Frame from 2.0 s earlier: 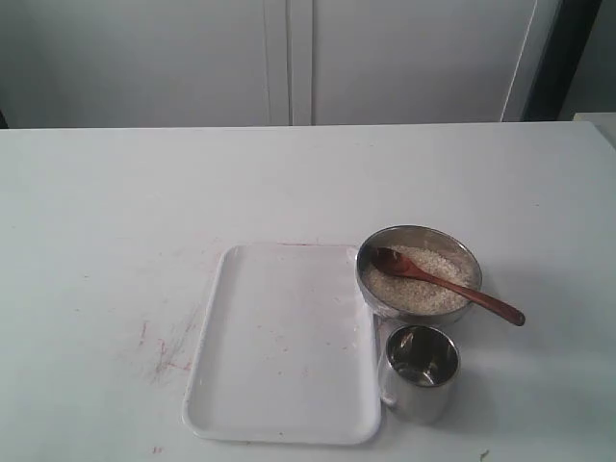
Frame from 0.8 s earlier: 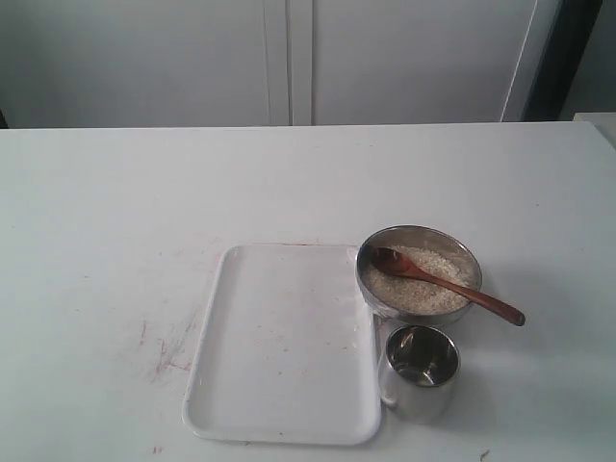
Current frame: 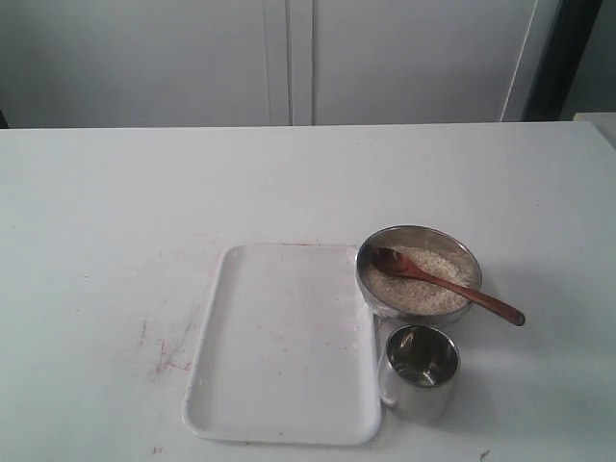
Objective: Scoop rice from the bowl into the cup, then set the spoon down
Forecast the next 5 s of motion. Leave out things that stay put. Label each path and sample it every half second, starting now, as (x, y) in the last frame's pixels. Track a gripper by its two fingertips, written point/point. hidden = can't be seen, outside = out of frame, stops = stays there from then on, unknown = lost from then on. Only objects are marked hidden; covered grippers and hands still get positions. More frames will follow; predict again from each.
brown wooden spoon: (445, 283) (445, 283) (445, 283) (445, 283) (445, 283) (445, 283) (445, 283) (450, 265) (462, 202) (479, 229) (481, 256)
robot's right gripper: outside (506, 278)/(507, 278) (492, 301)/(518, 259) (496, 307)/(516, 262) (490, 339)/(512, 297) (486, 348)/(506, 313) (475, 331)/(493, 307) (501, 328)/(511, 317) (533, 273)/(545, 260) (582, 262)/(587, 242) (567, 258)/(566, 239)

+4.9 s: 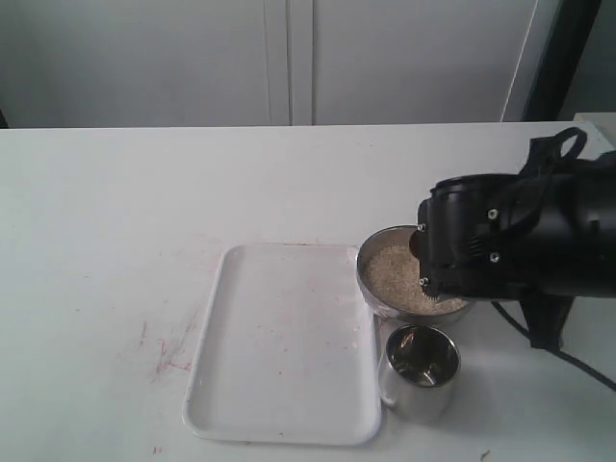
brown wooden spoon: (481, 256) hidden (460, 284) (459, 282) (458, 280) (468, 268) (506, 253) (517, 270) (525, 328) (529, 357) (523, 359)
robot's right gripper: (573, 254)/(573, 235) (555, 264)/(553, 246) (524, 298)/(525, 280) (529, 348)/(535, 332) (504, 339)/(511, 324) (516, 320)/(526, 308) (570, 340)/(581, 325) (586, 347)/(598, 330) (590, 457)/(602, 437) outside outside

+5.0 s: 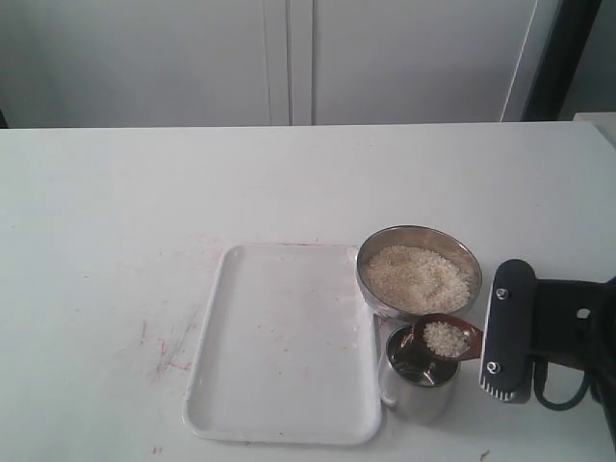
brown wooden spoon: (523, 359) (525, 345) (516, 329) (515, 316) (512, 309) (511, 303) (512, 298) (513, 293) (514, 289) (514, 285) (514, 282)
robot's right gripper: outside outside (614, 320)/(611, 297) outside/(613, 278) outside/(611, 265) (607, 269)/(598, 248) (603, 265)/(593, 244) (603, 246)/(592, 227) (603, 239)/(591, 220) (604, 224)/(592, 205) (605, 230)/(593, 211)

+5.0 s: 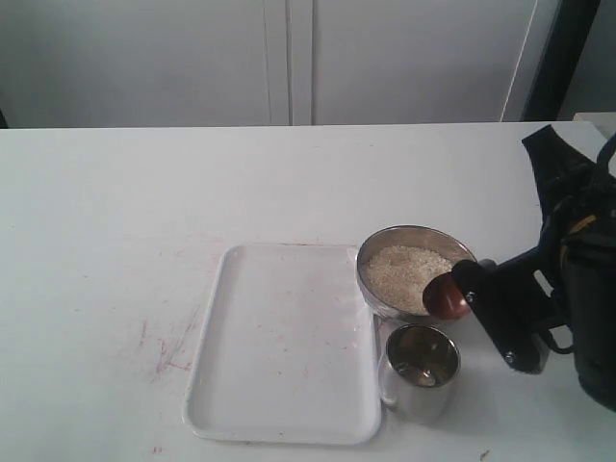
brown wooden spoon: (514, 282) (505, 280) (448, 211) (308, 296) (286, 270) (282, 304) (287, 302) (286, 303) (287, 302) (287, 312) (288, 324)
robot's right gripper: (605, 230)/(593, 211) (604, 253)/(598, 231) (505, 286)/(522, 270) (329, 369)/(348, 361) (272, 326)/(291, 325) (272, 366)/(290, 366) (281, 366)/(298, 367) (278, 366)/(296, 367) (273, 366)/(290, 368) (278, 371)/(294, 373) (271, 367)/(294, 368)

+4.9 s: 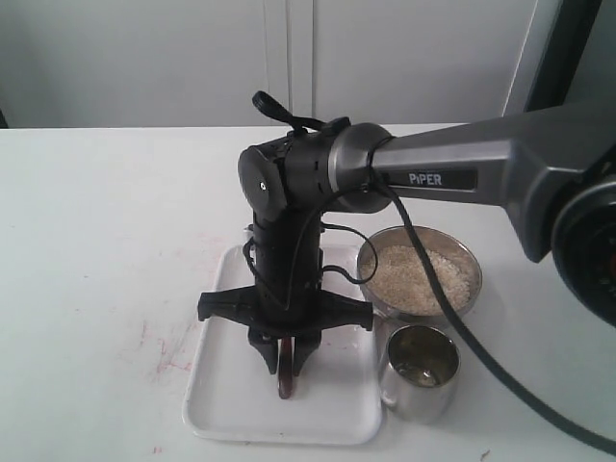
robot's right gripper: (273, 371)/(296, 372) (286, 305)/(308, 298) (381, 220)/(382, 220) outside outside outside outside outside outside stops

